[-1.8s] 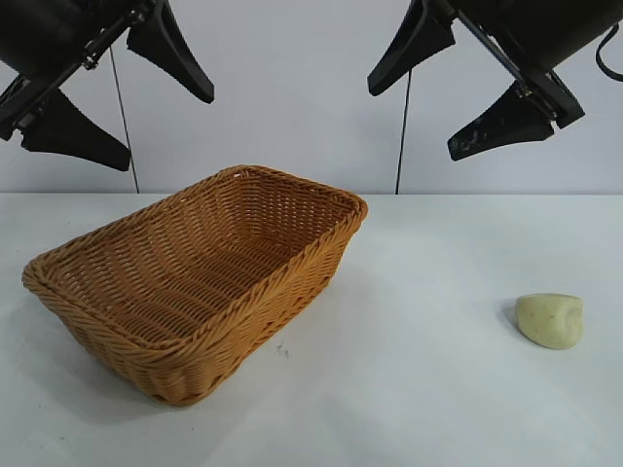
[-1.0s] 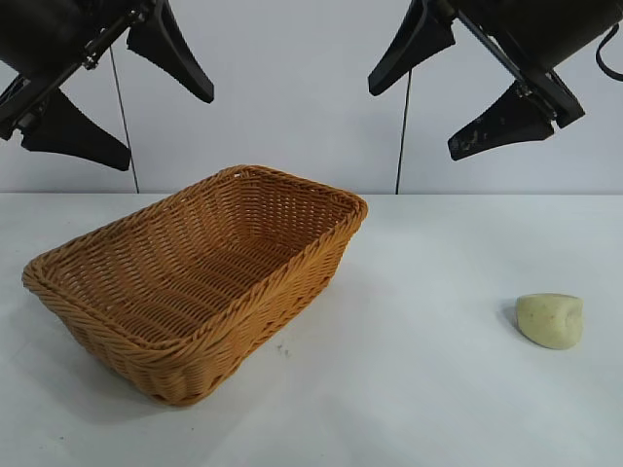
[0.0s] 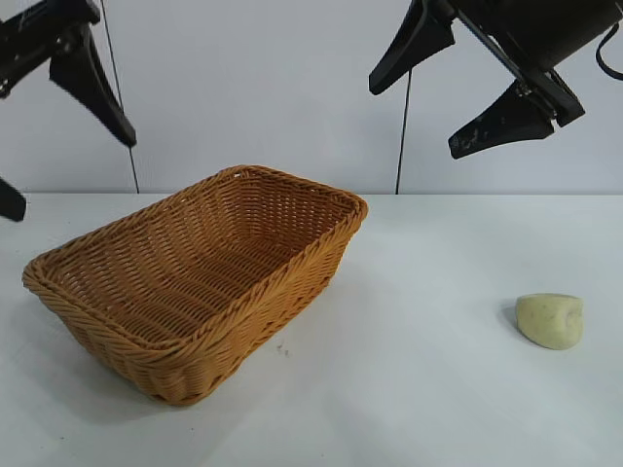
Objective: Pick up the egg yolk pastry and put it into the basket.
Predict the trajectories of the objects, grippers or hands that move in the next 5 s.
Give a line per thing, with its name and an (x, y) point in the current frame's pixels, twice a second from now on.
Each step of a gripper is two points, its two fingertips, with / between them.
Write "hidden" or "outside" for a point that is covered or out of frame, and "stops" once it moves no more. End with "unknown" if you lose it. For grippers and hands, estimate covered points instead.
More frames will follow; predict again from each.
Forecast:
brown wicker basket: (197, 280) (197, 280) (197, 280) (197, 280) (197, 281) (213, 271) (247, 248) (255, 253) (251, 273) (247, 292) (247, 294)
left gripper: (132, 145)/(21, 217) (106, 207)/(1, 270) (110, 229)/(2, 304) (121, 276)/(14, 354) (118, 325)/(48, 384) (103, 310)/(84, 341) (120, 268)/(99, 281) (129, 258)/(104, 261) (129, 274)/(103, 275) (127, 292)/(101, 292) (129, 291)/(103, 291)

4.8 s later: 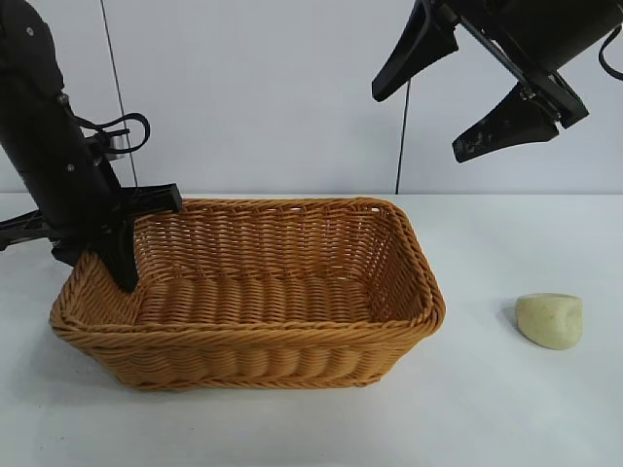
left gripper: (129, 290)/(103, 291) (128, 292)/(102, 293) (140, 244)/(88, 249) (156, 183)/(71, 194) outside outside outside outside outside outside outside
right gripper: (376, 96)/(457, 158) (376, 96)/(457, 158) (376, 96)/(457, 158) (376, 96)/(457, 158) (376, 97)/(457, 158) (376, 98)/(457, 159) (376, 99)/(457, 160) (376, 99)/(458, 161) (381, 106)/(463, 163) (475, 162)/(572, 191) (512, 207)/(612, 233)

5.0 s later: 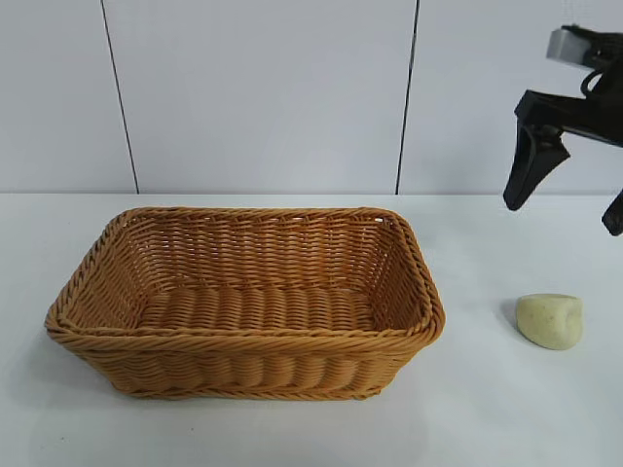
pale yellow egg yolk pastry: (549, 320) (549, 320) (551, 314) (564, 276) (573, 201) (528, 154) (377, 170) (305, 219) (280, 276) (281, 306) (282, 307)
right gripper: (512, 207)/(612, 233) (505, 284)/(595, 305) (522, 317)/(579, 320) (545, 284)/(586, 273) (554, 209)/(595, 197) (508, 163)/(551, 150) (358, 182)/(399, 166) (288, 232)/(325, 216) (254, 279)/(303, 267) (235, 278)/(325, 267) (288, 239)/(385, 220)

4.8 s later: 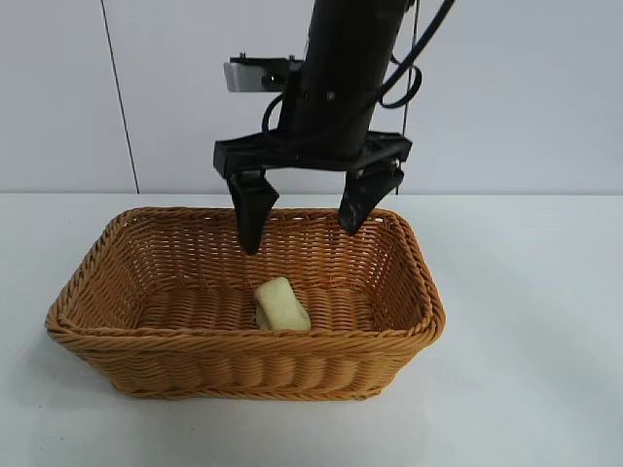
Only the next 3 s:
right gripper: (250, 253)/(349, 232) (367, 208)/(463, 195) (484, 164)/(577, 159) (549, 161)/(621, 160) (564, 225)/(621, 225) outside outside

